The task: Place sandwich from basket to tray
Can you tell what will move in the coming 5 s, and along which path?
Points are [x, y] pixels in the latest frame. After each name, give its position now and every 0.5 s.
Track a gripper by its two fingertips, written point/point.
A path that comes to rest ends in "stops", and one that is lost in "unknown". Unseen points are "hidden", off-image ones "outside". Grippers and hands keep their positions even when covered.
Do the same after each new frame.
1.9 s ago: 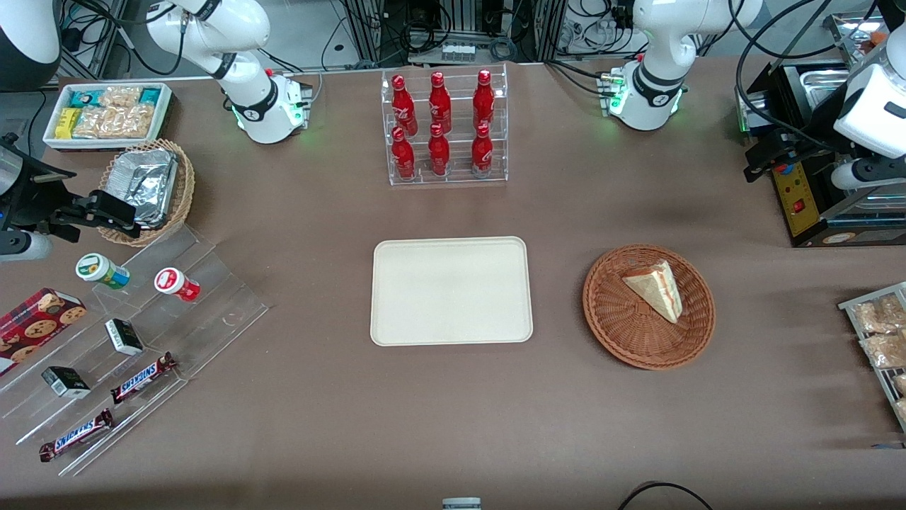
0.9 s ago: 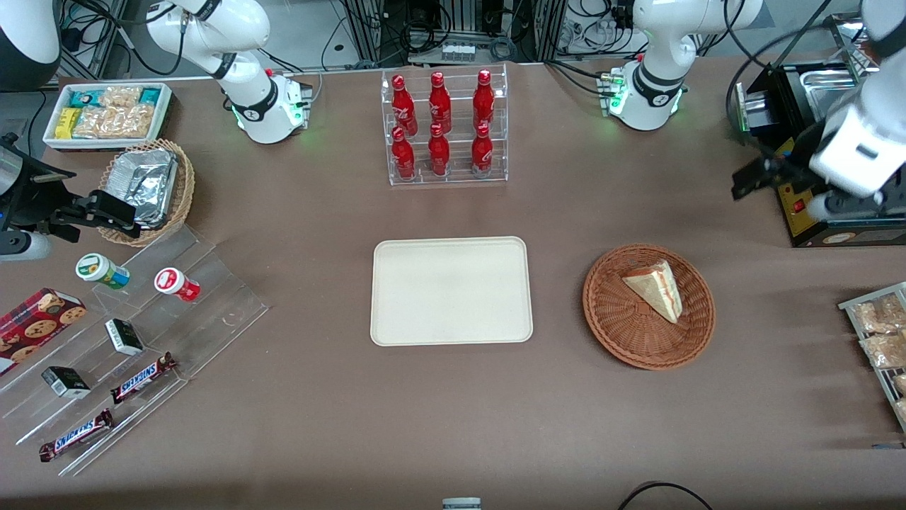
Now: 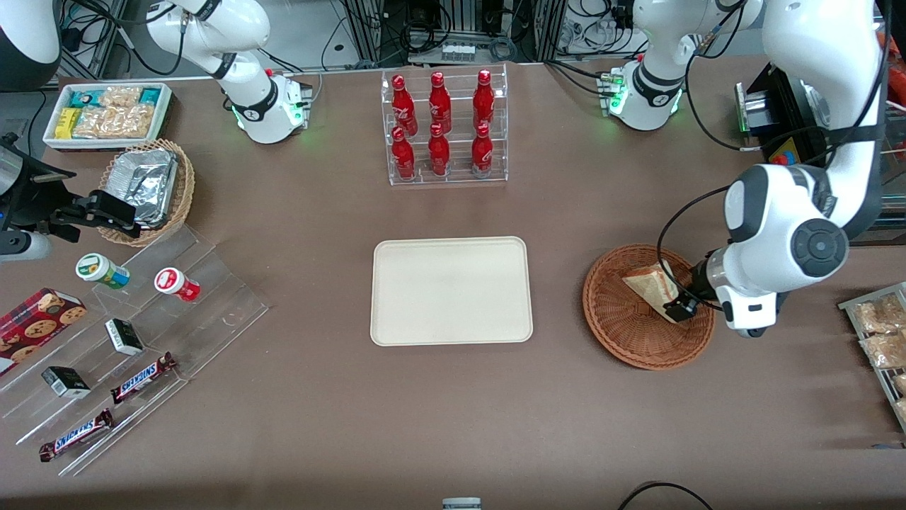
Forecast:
wrapped triangular sandwich: [655, 289] [655, 289] [655, 289] [655, 289] [633, 296] [581, 290] [526, 289] [486, 286] [474, 283] stops
gripper: [669, 307]/[692, 274] [658, 301]/[678, 269] [654, 293]/[674, 262] [653, 284]/[664, 267] [630, 283]/[636, 276] [582, 268]/[588, 265] [537, 263]/[543, 262] [482, 258]/[488, 259] [483, 265]/[489, 264] stops

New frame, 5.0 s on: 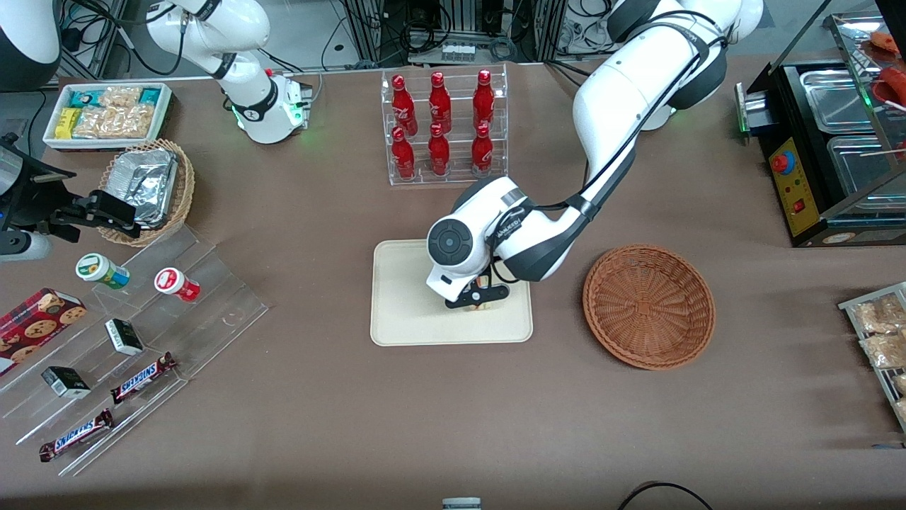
gripper: [477, 264]/[483, 263] [475, 262]/[481, 261] [473, 265]/[479, 264] [460, 270]/[484, 265] [470, 262]/[512, 251] [560, 241]/[613, 227] [645, 240]/[704, 230] [686, 244]/[749, 239] [751, 248]/[816, 246] [773, 205]/[841, 200] [771, 174]/[836, 166]

